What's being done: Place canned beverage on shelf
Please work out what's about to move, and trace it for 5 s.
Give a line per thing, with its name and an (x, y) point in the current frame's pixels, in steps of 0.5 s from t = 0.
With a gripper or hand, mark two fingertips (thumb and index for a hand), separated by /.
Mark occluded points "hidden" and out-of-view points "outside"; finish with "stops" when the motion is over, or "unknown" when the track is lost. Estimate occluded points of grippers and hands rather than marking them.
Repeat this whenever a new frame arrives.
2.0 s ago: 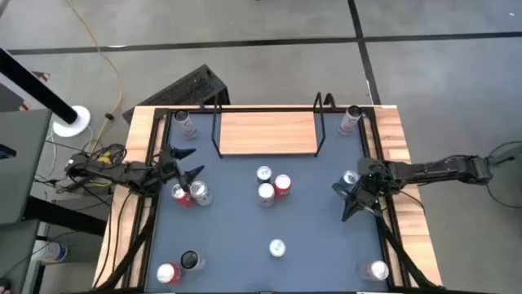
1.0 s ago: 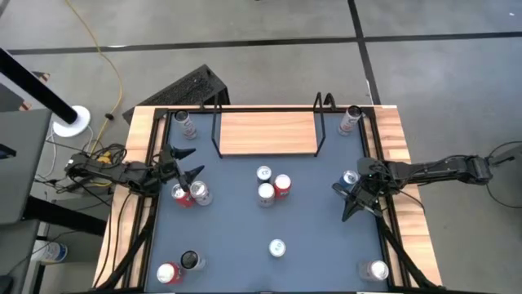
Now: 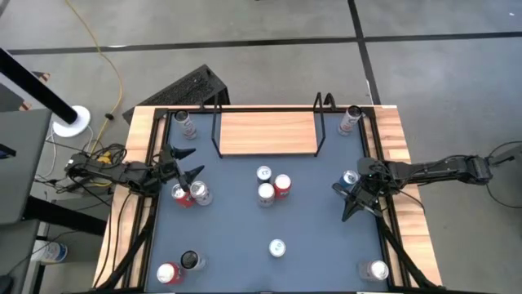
hand on the right: outside outside outside outside outside outside outside (361, 11)/(351, 22) (400, 33)/(392, 45) (465, 72)/(460, 83) (520, 118)/(520, 129)
robot's left gripper: (196, 149)/(204, 166) (196, 149)/(204, 166) (196, 149)/(204, 166) (196, 150)/(204, 165) (198, 152)/(204, 168) (198, 153)/(204, 168) (198, 151)/(203, 166) (191, 139)/(198, 153) (223, 142)/(229, 163) (257, 146)/(261, 168) (269, 157)/(272, 178)
robot's right gripper: (343, 221)/(343, 221) (343, 221)/(343, 221) (342, 220)/(342, 220) (327, 199)/(327, 199) (330, 181)/(330, 181) (334, 178)/(334, 178) (315, 158)/(315, 158) (310, 162)/(310, 162) (308, 163)/(308, 163) stops

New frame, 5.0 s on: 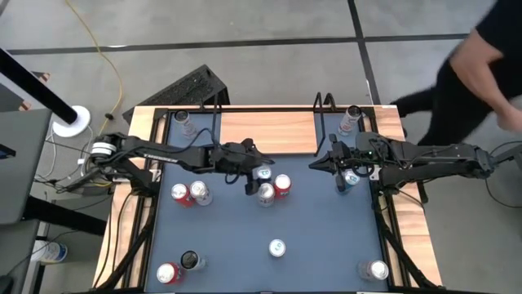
slim blue and silver can: (264, 177) (264, 177) (264, 176) (258, 176) (248, 178) (249, 183) stops
robot's left gripper: (269, 157)/(272, 178) (266, 157)/(271, 177) (266, 157)/(270, 177) (264, 164)/(266, 176) (254, 168)/(251, 180) (254, 172)/(251, 186) (257, 169)/(255, 185) (248, 168)/(251, 184) (250, 170)/(253, 186) (251, 172)/(254, 188) (249, 173)/(250, 184)

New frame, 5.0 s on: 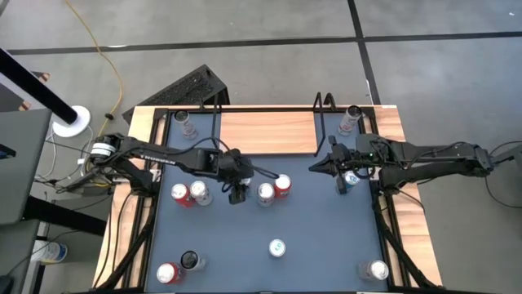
slim blue and silver can: (246, 183) (243, 149) (236, 112) stops
robot's left gripper: (249, 173)/(250, 184) (250, 137)/(251, 150) (238, 101)/(240, 112) (239, 100)/(241, 111) (235, 99)/(236, 108) (234, 99)/(236, 109) (234, 99)/(237, 110) (235, 91)/(237, 103) (242, 106)/(242, 119) (203, 140)/(204, 149) (187, 129)/(192, 137)
robot's right gripper: (309, 170)/(309, 170) (309, 169)/(309, 169) (308, 167)/(308, 167) (304, 168)/(304, 168) (299, 169)/(299, 169) (299, 169)/(299, 169) (299, 169)/(299, 169) (299, 169)/(299, 169) (298, 169)/(298, 169) (299, 179)/(299, 179) (299, 178)/(299, 178)

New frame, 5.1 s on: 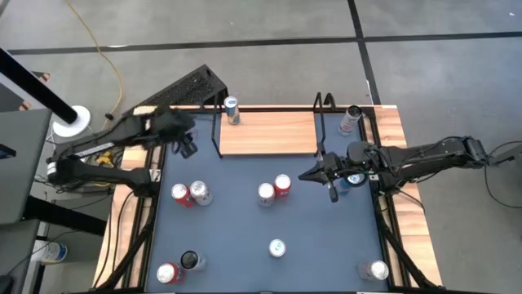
white can with black lid: (186, 125) (186, 125) (186, 125) (186, 125) (186, 125) (186, 125) (186, 114) (214, 69) (254, 90) (253, 108) (251, 113)
robot's left gripper: (187, 123)/(192, 131) (180, 98)/(187, 104) (177, 102)/(189, 114) (179, 105)/(191, 117) (177, 110)/(190, 121) (179, 112)/(188, 119) (179, 104)/(188, 113) (194, 60)/(204, 71) (244, 78)/(249, 92) (253, 96)/(254, 109) (249, 102)/(249, 115)

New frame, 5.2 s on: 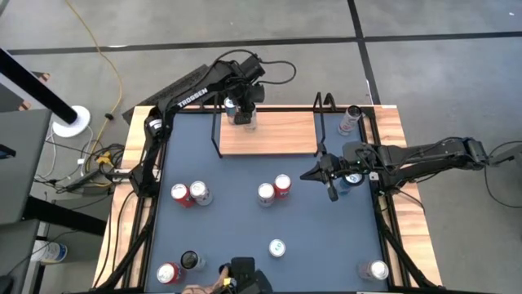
hand on the left: (231, 288)/(226, 268) (230, 290)/(222, 270) (229, 292)/(220, 279) (230, 292)/(222, 279) (229, 290)/(221, 275) (229, 287)/(221, 271) (228, 285)/(222, 268) (227, 282)/(223, 265) (225, 278)/(223, 261) stops
robot's left gripper: (250, 101)/(250, 116) (253, 93)/(253, 110) (247, 95)/(248, 108) (252, 93)/(254, 102) (250, 90)/(255, 106) (249, 96)/(255, 112) (249, 99)/(252, 111) (250, 97)/(252, 110) (250, 95)/(252, 107) stops

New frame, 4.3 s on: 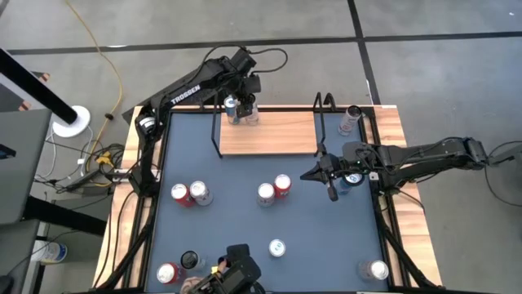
robot's left gripper: (251, 94)/(253, 106) (254, 96)/(256, 108) (254, 95)/(255, 107) (254, 95)/(255, 109) (254, 91)/(256, 105) (257, 86)/(259, 102) (226, 110)/(229, 126) (203, 137)/(207, 151) (183, 128)/(191, 137) (189, 133)/(197, 142) (193, 138)/(200, 148)
robot's right gripper: (301, 178)/(301, 178) (301, 178)/(301, 178) (301, 178)/(301, 178) (301, 178)/(301, 178) (301, 178)/(301, 178) (300, 178)/(300, 178) (295, 187)/(295, 187) (285, 192)/(284, 191) (283, 192)/(281, 183) (281, 189)/(278, 175) (281, 189)/(277, 176)

